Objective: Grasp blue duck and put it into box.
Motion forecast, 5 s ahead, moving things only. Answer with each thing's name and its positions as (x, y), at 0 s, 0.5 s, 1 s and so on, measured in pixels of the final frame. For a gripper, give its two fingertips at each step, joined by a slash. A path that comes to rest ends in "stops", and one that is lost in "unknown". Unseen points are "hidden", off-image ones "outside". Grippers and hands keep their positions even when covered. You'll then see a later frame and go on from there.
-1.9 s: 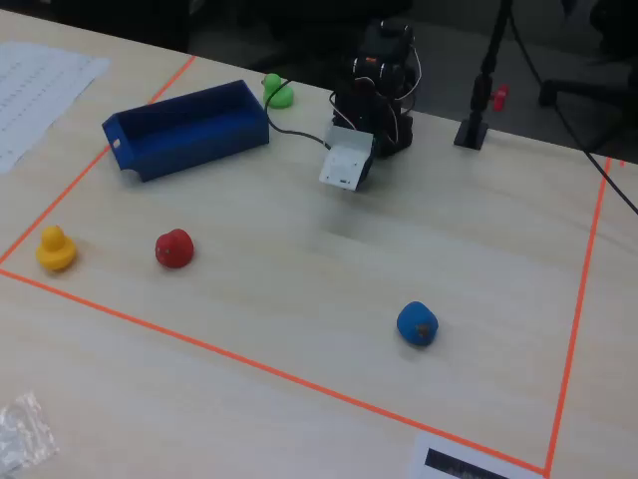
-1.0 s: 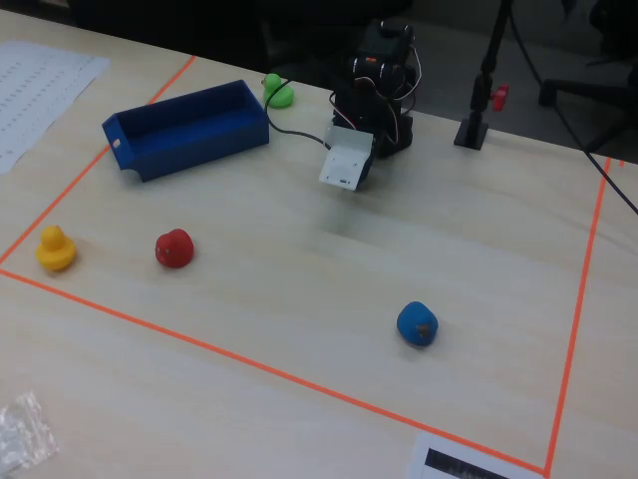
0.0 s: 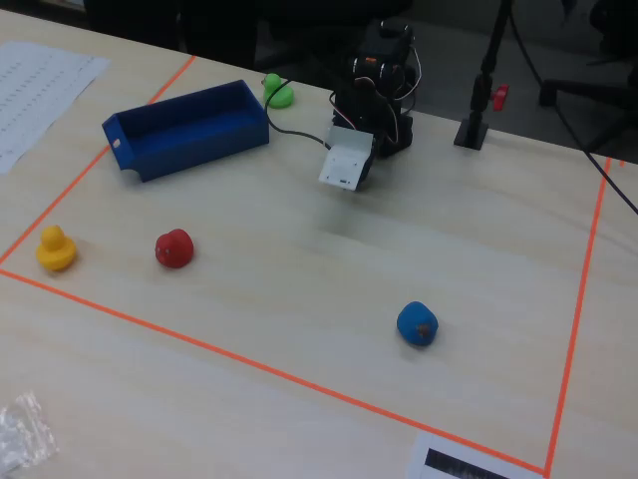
gripper: (347, 190)/(348, 190) (347, 190)/(348, 190) (347, 190)/(348, 190) (347, 190)/(348, 190) (341, 188)/(344, 189) (343, 202)/(355, 204) (390, 258)/(426, 257) (414, 289)/(450, 286) (395, 298)/(435, 298) (389, 305)/(433, 307) (390, 321)/(440, 323)

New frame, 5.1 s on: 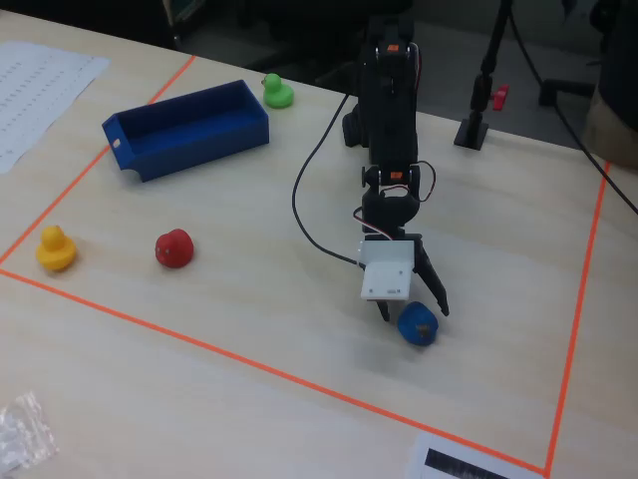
blue rubber duck: (417, 324) (422, 325) (416, 322) (344, 254) (232, 142) (199, 107) (219, 123) (223, 127) stops
gripper: (390, 325)/(440, 327) (399, 332)/(442, 332) (412, 339)/(423, 339) (334, 245)/(342, 245) (198, 119)/(199, 122) (192, 99)/(192, 103) (209, 122)/(209, 127) (203, 108)/(203, 116) (305, 165)/(305, 165) (344, 188)/(344, 188) (344, 188)/(345, 188)

